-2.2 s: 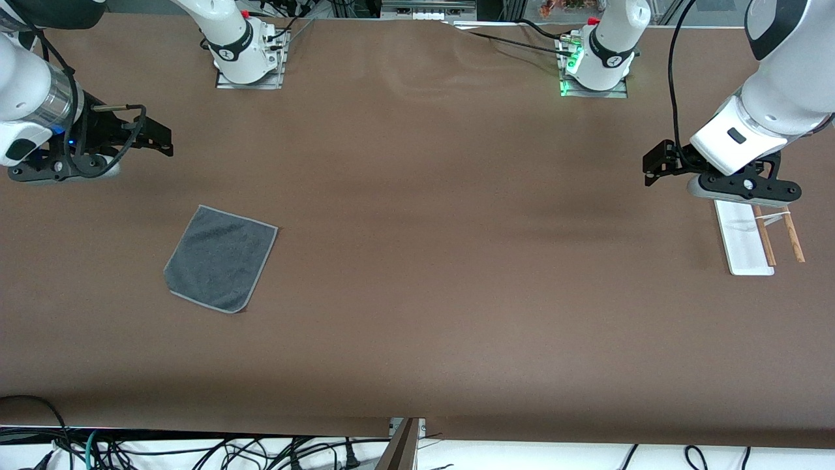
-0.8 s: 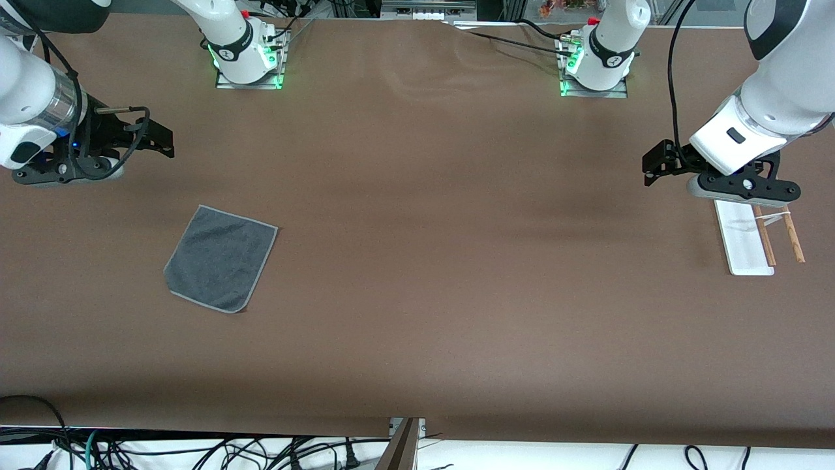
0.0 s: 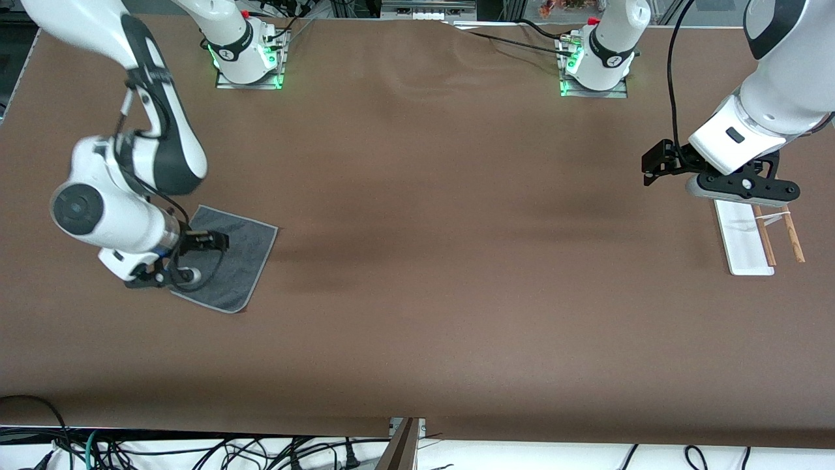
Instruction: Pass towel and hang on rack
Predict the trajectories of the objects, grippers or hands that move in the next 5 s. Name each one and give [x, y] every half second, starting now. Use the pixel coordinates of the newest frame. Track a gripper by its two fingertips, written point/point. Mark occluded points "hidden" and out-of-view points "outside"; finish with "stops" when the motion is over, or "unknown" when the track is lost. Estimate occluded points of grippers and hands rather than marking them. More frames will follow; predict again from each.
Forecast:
grey towel: [222, 259] [222, 259] [222, 259] [224, 258] [233, 258] [247, 256] [323, 241] [399, 226] [463, 211] [498, 201] [499, 203]
robot's left gripper: [647, 180]/[698, 188] [647, 180]/[698, 188] [647, 180]/[698, 188] [647, 180]/[698, 188] [646, 180]/[698, 188] [645, 180]/[696, 188] [645, 179]/[696, 186] [648, 169]/[692, 186] [605, 180]/[626, 212] [574, 193]/[579, 233] [523, 203]/[526, 245]
robot's right gripper: [182, 249]/[221, 245] [206, 281]/[241, 278] [217, 304]/[250, 300] [230, 306]/[244, 304] [245, 299]/[246, 299] [266, 276]/[267, 276] [332, 239]/[332, 239] [405, 204]/[405, 205] [478, 183]/[478, 184] [508, 176]/[509, 177] [511, 176]/[512, 177]

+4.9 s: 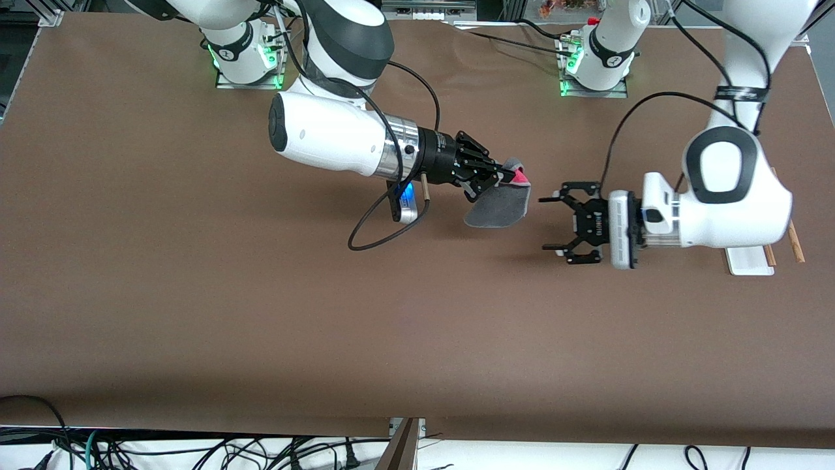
grey towel: [500, 202] [497, 204] [497, 202] [515, 213] [534, 224] [584, 229] [665, 226] [746, 224] [769, 222] stops
robot's left gripper: [542, 201]/[545, 244] [503, 214]/[505, 239] [496, 225]/[496, 225] [499, 227]/[499, 227] [523, 235]/[523, 236] [617, 244]/[617, 245] [723, 236]/[723, 236] [807, 209]/[807, 210] outside [834, 207]/outside [825, 210]/[825, 210]
robot's right gripper: [511, 175]/[512, 176] [512, 175]/[512, 176] [513, 174]/[513, 175] [509, 170]/[515, 187] [440, 195]/[448, 241] [329, 209]/[348, 243] [245, 200]/[277, 218] [198, 210]/[241, 215] [147, 203]/[192, 204] [154, 201]/[200, 200] [140, 203]/[188, 203]

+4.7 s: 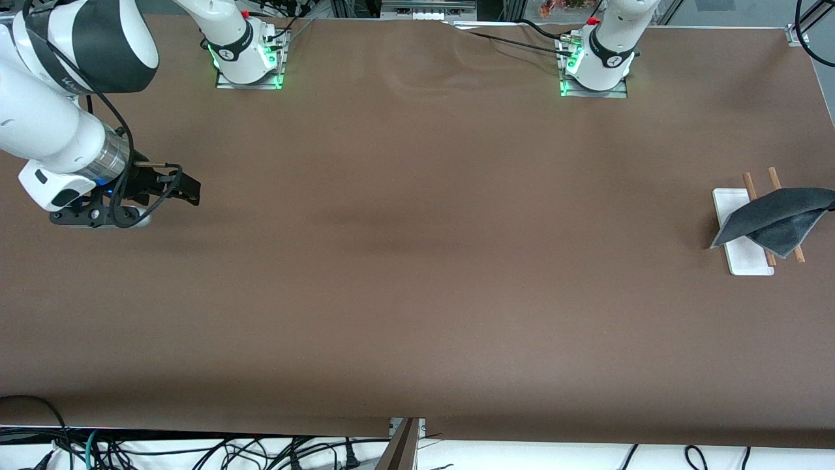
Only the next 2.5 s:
robot's left gripper: [830, 208]/[831, 209] [821, 209]/[823, 213] [827, 200]/outside outside [802, 196]/outside [699, 199]/[743, 218]

